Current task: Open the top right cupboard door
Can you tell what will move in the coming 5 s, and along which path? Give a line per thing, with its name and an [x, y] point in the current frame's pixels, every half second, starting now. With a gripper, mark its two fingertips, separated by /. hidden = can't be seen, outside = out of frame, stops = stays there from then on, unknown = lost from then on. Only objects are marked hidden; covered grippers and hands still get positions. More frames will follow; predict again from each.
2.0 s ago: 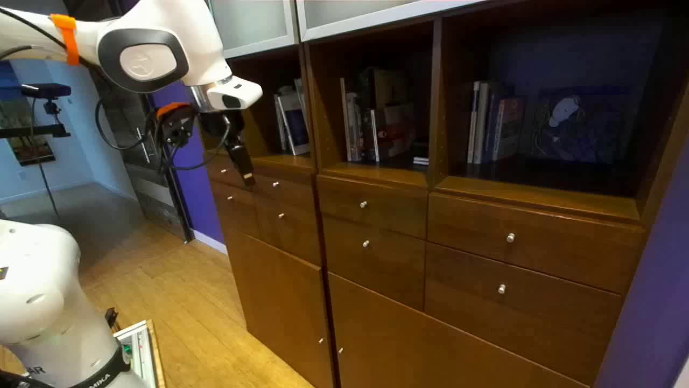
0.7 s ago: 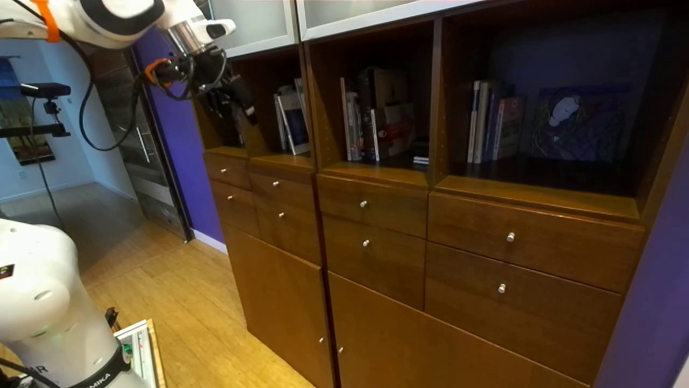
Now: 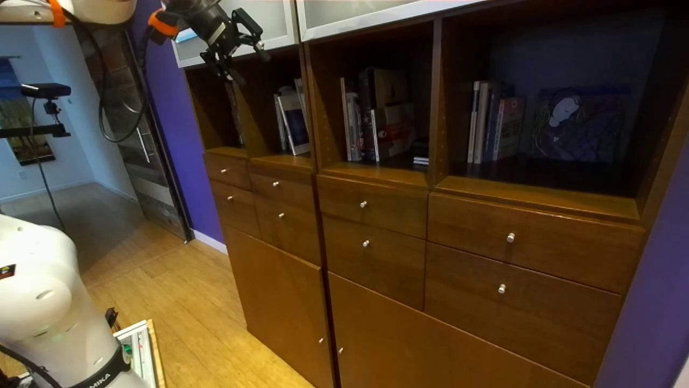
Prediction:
gripper: [269, 59]/[246, 82] [270, 54]/[248, 78] [277, 26]/[256, 58] [278, 10]/[258, 45] [278, 10]/[258, 45] [269, 0]/[250, 35] outside/[248, 28] outside/[257, 27] outside/[269, 23] [272, 12]/[271, 16] [274, 13]/[273, 13]

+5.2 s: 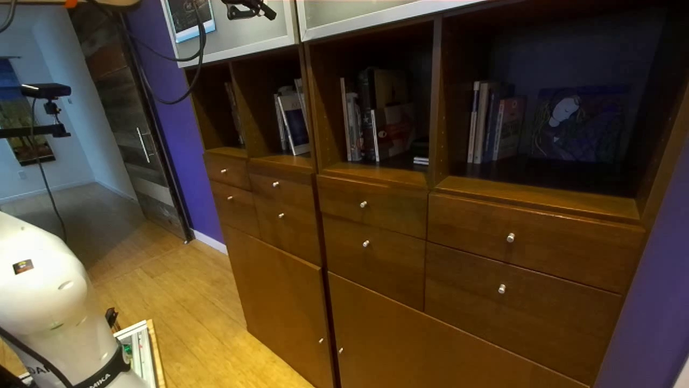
frosted glass cupboard door: [368, 14] [368, 14] [368, 14] [368, 14] [367, 14] [357, 13] [348, 12] [347, 12] [368, 14] stops
gripper: [274, 13]/[274, 14] [282, 12]/[282, 12] [289, 12]/[289, 12] [294, 11]/[294, 11] [298, 13]/[298, 13] [295, 14]/[294, 15] [280, 11]/[280, 11] outside outside [253, 5]/[253, 5] [270, 11]/[270, 11]

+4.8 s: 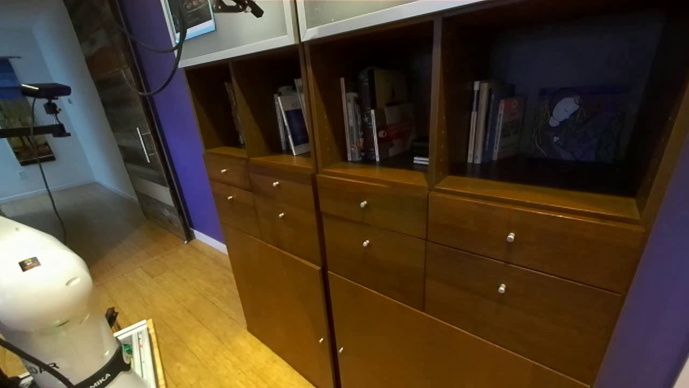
frosted glass cupboard door: [368, 14] [368, 14] [368, 14] [368, 14] [368, 14] [368, 14] [367, 14] [363, 13] [358, 13] [338, 12] [314, 11]
gripper: [262, 11]/[262, 12] [281, 12]/[281, 12] [291, 15]/[291, 15] [296, 13]/[296, 14] [296, 13]/[296, 13] [294, 14]/[294, 15] [299, 14]/[299, 15] [300, 13]/[300, 13] [289, 10]/[289, 10] outside outside

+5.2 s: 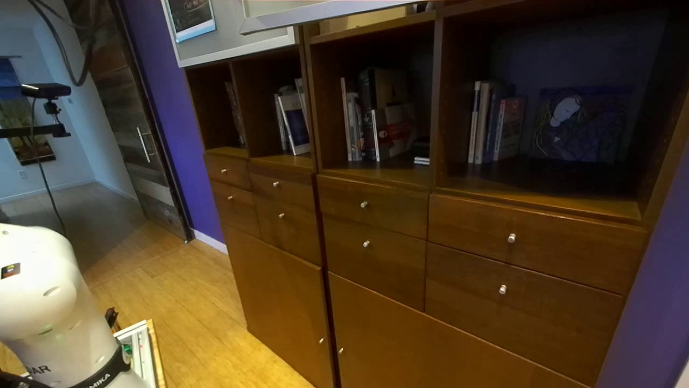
frosted glass cupboard door: [305, 11] [277, 9] [250, 8] [225, 7] [215, 6] [211, 6] [187, 4] hidden hidden hidden hidden

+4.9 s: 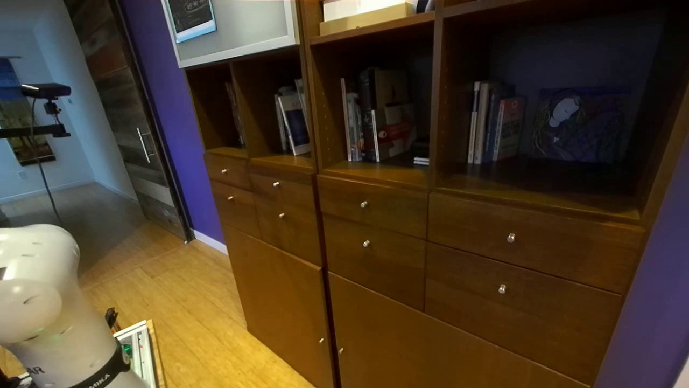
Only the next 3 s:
gripper: outside outside outside outside outside outside outside/[251, 6]

